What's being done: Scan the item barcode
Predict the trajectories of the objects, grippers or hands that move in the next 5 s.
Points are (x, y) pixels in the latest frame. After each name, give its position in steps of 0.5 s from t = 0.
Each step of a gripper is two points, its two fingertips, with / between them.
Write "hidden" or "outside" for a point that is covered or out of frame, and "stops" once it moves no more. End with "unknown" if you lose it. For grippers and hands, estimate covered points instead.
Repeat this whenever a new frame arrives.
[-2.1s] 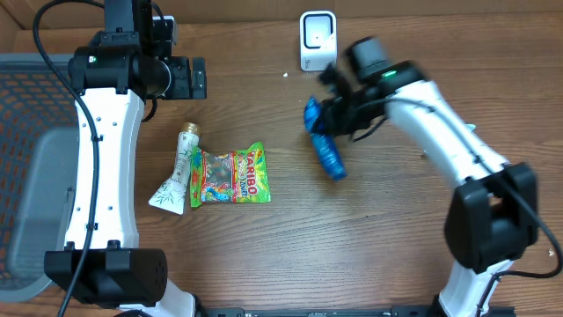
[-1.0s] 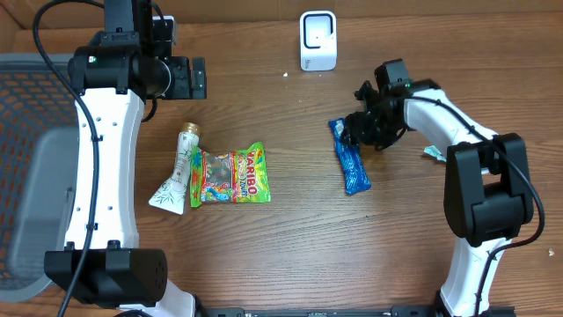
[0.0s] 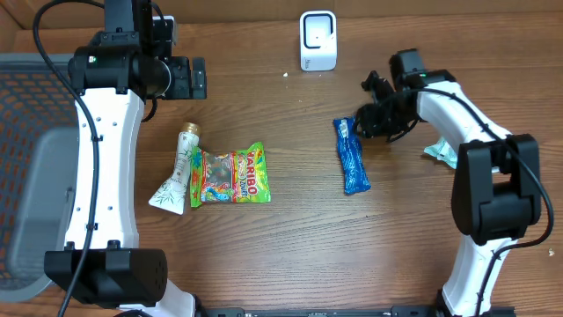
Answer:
blue snack bar packet: (351, 156) (350, 156) (346, 158) (344, 159) (341, 159) (333, 159) (330, 157) (328, 156) (324, 160) (322, 150) (321, 117)
robot's right gripper: (353, 132)/(367, 131) (356, 137)/(363, 137) (347, 146)/(351, 147) (342, 136)/(352, 138) (334, 140)/(346, 143) (332, 144)/(332, 144) (327, 134)/(337, 136) (320, 135)/(327, 136) (313, 149)/(320, 151) (318, 155)/(318, 155) (317, 114)/(317, 114)

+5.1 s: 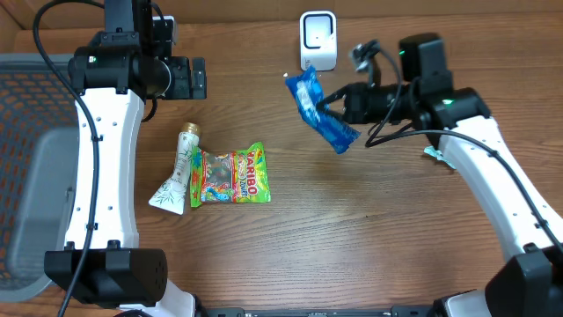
blue snack bar packet: (320, 111) (334, 77) (340, 85) (350, 72) (338, 25) hidden hidden hidden (432, 127) (413, 143) (413, 142)
robot's right gripper: (319, 105)/(319, 105) (334, 74)/(334, 74) (337, 90)/(337, 90) (352, 50)/(352, 50) (334, 31)/(334, 31) (336, 37)/(336, 37) (341, 64)/(341, 64) (381, 87)/(381, 87) (438, 125)/(438, 125) (431, 114)/(454, 133) (406, 93)/(432, 110)

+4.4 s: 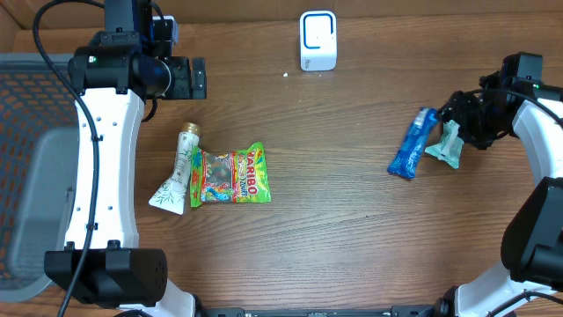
robot's right gripper: (433, 116)/(456, 133) (412, 95)/(437, 112) (406, 93)/(431, 110) (406, 93)/(431, 108) (406, 92)/(432, 107) (406, 92)/(432, 107) (406, 93)/(432, 107) (405, 93)/(432, 107) (369, 96)/(399, 103) (365, 98)/(396, 104) (342, 109)/(373, 110)

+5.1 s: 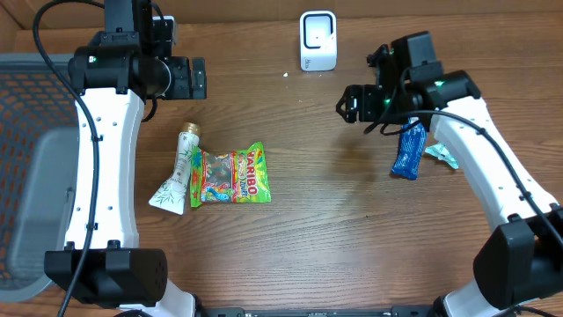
green Haribo candy bag: (230, 176) (230, 176) (230, 176) (230, 176) (230, 176) (230, 176) (257, 168) (284, 161) (301, 156) stops
robot's right gripper: (336, 110)/(368, 111) (319, 96)/(357, 96) (291, 102)/(327, 99) (258, 148)/(283, 142) (254, 153)/(272, 148) (257, 163)/(257, 163) (305, 152)/(305, 152) (323, 136)/(342, 134) (278, 168)/(294, 154) (281, 182)/(299, 159) (297, 167)/(297, 166)

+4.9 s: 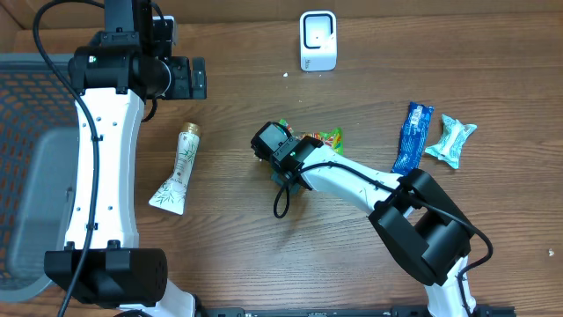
green Haribo candy bag: (304, 156) (291, 153) (286, 153) (290, 158) (294, 161) (294, 161) (294, 161) (293, 161) (291, 163) (291, 163) (297, 164)
robot's right gripper: (295, 170)/(297, 166) (296, 177)/(297, 177) (284, 136)/(284, 136) (294, 147)/(295, 148) (331, 134)/(351, 138) (303, 131)/(333, 126) (293, 148)/(320, 141) (288, 151)/(312, 146) (286, 144)/(305, 143) (299, 146)/(300, 146) (306, 142)/(306, 142)

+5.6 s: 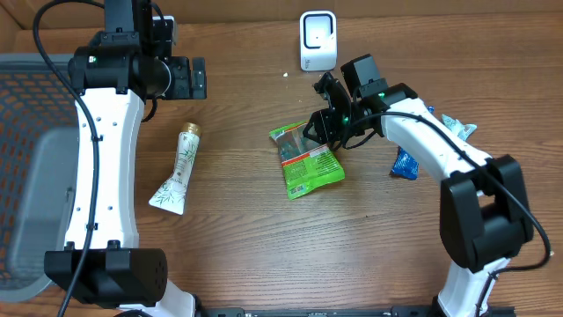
green Haribo candy bag: (306, 159) (309, 159) (307, 160) (310, 155) (315, 134) (321, 105) (331, 100) (346, 85) (365, 35) hidden (359, 35)
robot's right gripper: (304, 135)/(316, 133) (299, 150)/(320, 146) (294, 152)/(317, 149) (303, 150)/(303, 150) (316, 111)/(316, 111) (319, 99)/(319, 99) (333, 95)/(333, 95) (345, 76)/(345, 76) (366, 15)/(366, 15) (356, 16)/(356, 16) (353, 30)/(353, 30)

